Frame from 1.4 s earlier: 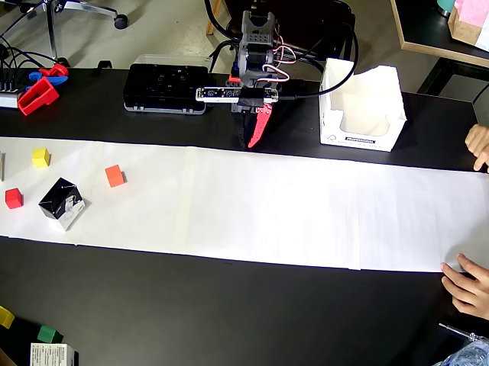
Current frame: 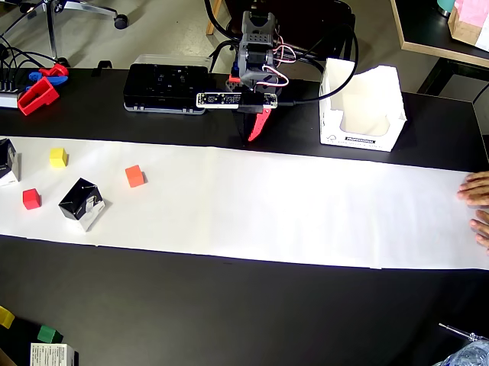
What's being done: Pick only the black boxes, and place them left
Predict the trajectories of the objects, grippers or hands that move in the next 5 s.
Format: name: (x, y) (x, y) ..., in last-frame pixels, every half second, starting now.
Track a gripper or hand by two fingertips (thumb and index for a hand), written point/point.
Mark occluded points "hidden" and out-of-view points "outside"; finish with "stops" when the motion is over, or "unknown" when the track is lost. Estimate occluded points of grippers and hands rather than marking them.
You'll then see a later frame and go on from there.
black and white box: (82, 204) (101, 205) (119, 206) (140, 207) (161, 209) (183, 211) (216, 191) (293, 137) (349, 93) (364, 63) (367, 78)
black and white box: (5, 162) (21, 162) (36, 162) (52, 163) (70, 164) (89, 164) (111, 165) (131, 167) (151, 168) (170, 170) (185, 171)
black and white box: hidden hidden hidden hidden hidden (11, 187) (29, 189) (47, 191) (66, 193) (83, 194) (97, 195)
orange cube: (134, 176) (153, 177) (171, 177) (191, 178) (211, 179) (233, 180) (258, 181) (279, 184) (299, 185) (317, 186) (331, 187)
yellow cube: (58, 158) (74, 158) (91, 158) (109, 159) (128, 159) (148, 160) (170, 161) (191, 164) (210, 165) (228, 167) (243, 168)
red cube: (31, 199) (48, 200) (65, 200) (83, 201) (102, 202) (124, 204) (146, 206) (168, 208) (188, 209) (207, 211) (223, 212)
hand on the left: (477, 213)/(470, 223) (479, 213)/(476, 225) (482, 213)/(482, 228) (476, 206)/(479, 221) (478, 197)/(476, 210) (474, 196)/(471, 209) (484, 187)/(482, 201) (486, 193)/(483, 205) (475, 190)/(473, 204) (486, 192)/(484, 205) outside
hand on the right: (468, 201)/(458, 195) (469, 197)/(456, 190) (471, 193)/(454, 186) (479, 189)/(458, 182) (480, 189)/(460, 180) (486, 175)/(468, 164) (484, 185)/(464, 175) (483, 176)/(458, 160) (487, 181)/(471, 174) (478, 172)/(457, 158) (481, 176)/(461, 162)
gripper: (248, 140)/(248, 140) (241, 128)/(284, 137) (214, 122)/(269, 141) (169, 140)/(221, 164) (154, 167)/(203, 191) (183, 209)/(227, 232) (217, 194)/(236, 201) (287, 149)/(307, 153) (346, 106)/(367, 104) (359, 74)/(378, 71) (357, 85)/(375, 84)

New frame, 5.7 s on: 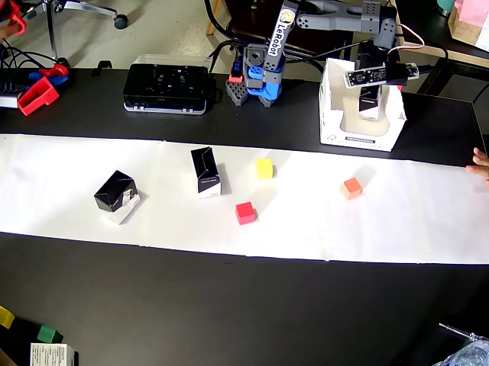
black and white box: (206, 172) (219, 173) (230, 174) (247, 175) (263, 177) (279, 178) (297, 180) (330, 165) (376, 110) (373, 99) (361, 105)
black and white box: (117, 197) (129, 197) (140, 199) (156, 201) (173, 202) (189, 204) (204, 205) (222, 206) (239, 208) (250, 209) (262, 211)
orange cube: (351, 188) (363, 189) (373, 191) (387, 193) (402, 194) (415, 195) (427, 196) (441, 198) (454, 199) (461, 200) (470, 201)
yellow cube: (264, 169) (277, 169) (288, 171) (303, 172) (319, 174) (333, 175) (346, 176) (362, 178) (376, 180) (386, 181) (395, 182)
red cube: (245, 213) (258, 213) (270, 216) (286, 217) (302, 219) (318, 220) (332, 221) (349, 222) (364, 224) (374, 225) (384, 226)
hand on the left: outside (481, 189)/(481, 203) (487, 193)/(485, 205) (482, 193)/(480, 205) (477, 192)/(474, 205) (473, 192)/(470, 205) outside (487, 190)/(486, 203) (487, 190)/(485, 205) outside (485, 193)/(482, 207)
hand on the right: (487, 181)/(466, 168) (487, 183)/(472, 175) (481, 176)/(461, 161) (484, 178)/(465, 165) (486, 180)/(469, 169) (487, 181)/(472, 171) (486, 176)/(468, 162) (487, 171)/(473, 158) (487, 172)/(481, 164) (487, 169)/(478, 158) (487, 159)/(473, 143)
operator's hand: (2, 27)/(19, 27) outside outside outside outside outside outside outside outside (2, 52)/(21, 39) (1, 36)/(19, 25)
gripper: (367, 92)/(401, 93) (357, 103)/(407, 97) (322, 109)/(378, 100) (278, 104)/(335, 99) (260, 130)/(315, 126) (264, 160)/(316, 157) (279, 179)/(327, 172) (313, 162)/(331, 162) (368, 114)/(387, 112) (357, 93)/(374, 91) (354, 99)/(395, 95)

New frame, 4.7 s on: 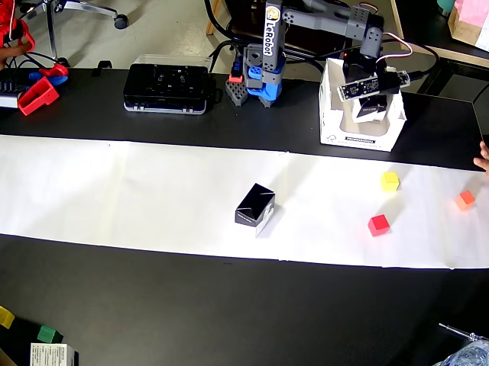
black and white box: (368, 103) (357, 107) (358, 106) (358, 106) (359, 105) (359, 105) (359, 105) hidden (358, 106) stops
black and white box: (255, 210) (266, 211) (278, 211) (290, 212) (303, 212) (318, 213) (329, 214) (354, 170) (379, 117) (390, 103) (392, 105)
orange cube: (465, 201) (473, 201) (476, 230) (479, 259) (482, 288) stops
yellow cube: (390, 181) (398, 182) (408, 183) (418, 183) (428, 184) (440, 184) (449, 185) (460, 186) (470, 187) (478, 189) (484, 191)
red cube: (378, 225) (388, 226) (399, 226) (410, 226) (420, 226) (433, 227) (443, 227) (454, 228) (466, 228) (475, 230) (481, 231)
hand on the left: outside (485, 193)/(482, 207) outside outside outside outside (479, 191)/(478, 207) outside (483, 191)/(483, 206) outside (481, 204)/(468, 220)
hand on the right: (487, 174)/(474, 161) (487, 149)/(472, 130) (487, 158)/(473, 141) (487, 166)/(474, 151) (487, 175)/(475, 161) (487, 171)/(479, 157) (487, 172)/(481, 159) (487, 173)/(477, 158) (487, 174)/(477, 160) (487, 176)/(474, 161) (486, 177)/(468, 161)
operator's hand: (3, 63)/(31, 46) (0, 18)/(11, 11) outside outside outside outside outside outside (8, 63)/(28, 47) (11, 71)/(33, 56) (11, 69)/(45, 46)
gripper: (353, 101)/(373, 100) (370, 91)/(415, 83) (354, 111)/(407, 112) (287, 137)/(338, 153) (267, 159)/(319, 174) (295, 189)/(355, 207) (315, 214)/(358, 238) (336, 183)/(355, 190) (370, 118)/(391, 117) (386, 120)/(405, 117) (377, 114)/(402, 110)

